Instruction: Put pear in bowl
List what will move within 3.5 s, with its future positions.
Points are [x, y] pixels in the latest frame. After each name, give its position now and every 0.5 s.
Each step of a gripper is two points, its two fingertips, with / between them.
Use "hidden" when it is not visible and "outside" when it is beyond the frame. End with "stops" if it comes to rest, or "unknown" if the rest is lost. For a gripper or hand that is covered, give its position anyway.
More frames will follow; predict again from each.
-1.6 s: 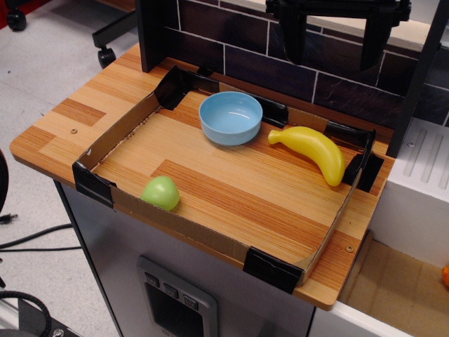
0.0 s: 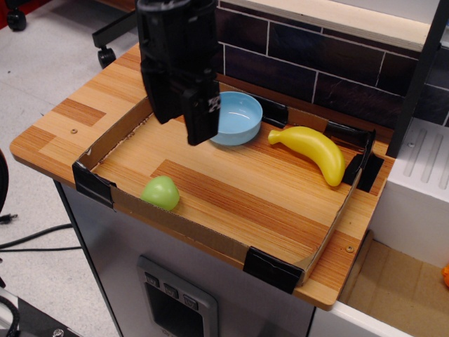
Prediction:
green toy pear: [160, 194] [160, 194] [160, 194] [169, 173] [210, 77] [221, 93] [233, 108] [239, 121]
black robot gripper: [166, 120]/[198, 142] [149, 157]/[177, 185] [152, 181]/[179, 209] [163, 164]/[190, 186] [199, 74]/[233, 86] [206, 69]/[242, 80] [213, 64]/[252, 74] [215, 47]/[259, 57]

